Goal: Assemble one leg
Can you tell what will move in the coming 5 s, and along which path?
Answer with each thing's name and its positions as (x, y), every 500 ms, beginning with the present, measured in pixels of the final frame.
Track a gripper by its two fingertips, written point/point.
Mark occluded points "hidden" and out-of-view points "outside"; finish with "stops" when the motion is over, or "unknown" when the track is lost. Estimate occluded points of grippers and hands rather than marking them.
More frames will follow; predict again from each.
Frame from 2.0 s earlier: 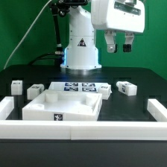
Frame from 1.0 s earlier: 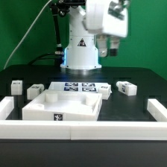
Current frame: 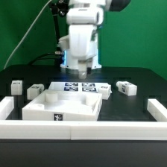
white square tabletop: (65, 107) (65, 107) (65, 107) (65, 107) (65, 107) (65, 108) (73, 109) (92, 110) (113, 111) (122, 111) (122, 112)
gripper: (82, 79)/(85, 76) (75, 96)/(80, 90) (76, 103)/(81, 95) (78, 100)/(80, 98) (79, 99)/(79, 99) (75, 99)/(75, 98) (78, 100)/(78, 99) (91, 101)/(91, 100) (118, 103)/(118, 102) (123, 103)/(123, 103) (124, 106)/(122, 100)

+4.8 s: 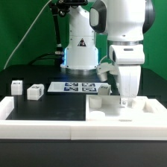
gripper: (123, 105)/(122, 101) (124, 107)/(121, 99) (125, 99)/(123, 92) (124, 85)/(124, 80) (117, 87)/(128, 82) (124, 86)/(143, 83) (126, 86)/(145, 83) (126, 85)/(145, 82) (124, 87)/(142, 83) (121, 92)/(139, 88) (126, 91)/(134, 90)

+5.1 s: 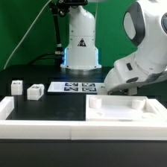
white table leg with tags: (128, 88) (128, 88) (131, 75) (133, 63) (133, 59) (132, 55) (133, 57) (138, 61) (147, 64) (155, 69) (154, 73)
gripper: (126, 91)/(134, 90) (126, 90)/(134, 88) (132, 67)/(140, 65) (131, 64)/(139, 63) (130, 56)/(140, 54) (130, 48)/(139, 47) (128, 51)/(138, 51) (124, 53)/(135, 54) (151, 56)/(162, 56) (153, 59)/(164, 59) (152, 66)/(164, 66)

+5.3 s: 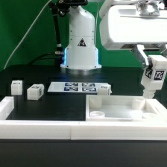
white square tabletop: (122, 112) (122, 112) (121, 112) (120, 111) (118, 111) stops
white table leg with tags: (154, 76) (154, 84) (154, 92) (154, 99) (152, 100) stops
gripper: (150, 68)/(162, 67) (148, 74)/(160, 74) (149, 86)/(161, 85) (150, 92)/(162, 92) (147, 93)/(159, 93) (141, 95)/(165, 94) (140, 95)/(166, 93) (140, 85)/(166, 83) (138, 91)/(164, 86) (140, 91)/outside (144, 93)/(165, 88)

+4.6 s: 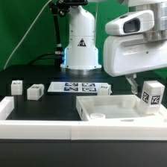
white square tabletop: (117, 111) (117, 111) (120, 111) (123, 111) (124, 112) stops
white table leg with tags: (151, 101) (152, 101) (152, 101) (152, 101) (155, 102) (155, 102) (155, 102) (155, 102) (155, 102) (155, 103) (155, 104)
gripper: (140, 92)/outside (147, 92)/(163, 89) (148, 91)/(162, 89) (145, 90)/(160, 90) (151, 89)/(162, 90) (143, 89)/outside (140, 94)/outside (142, 95)/(165, 93) (148, 95)/(162, 94) (149, 94)/(162, 96) (149, 94)/(156, 96)

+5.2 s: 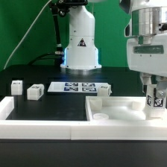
gripper: (150, 94)/(158, 96) (142, 92)/outside (144, 93)/outside (143, 95)/outside (149, 96)/(164, 97) (150, 94)/(159, 97) (151, 94)/(157, 98) (144, 93)/outside (143, 93)/outside (139, 94)/outside (150, 95)/(164, 97)

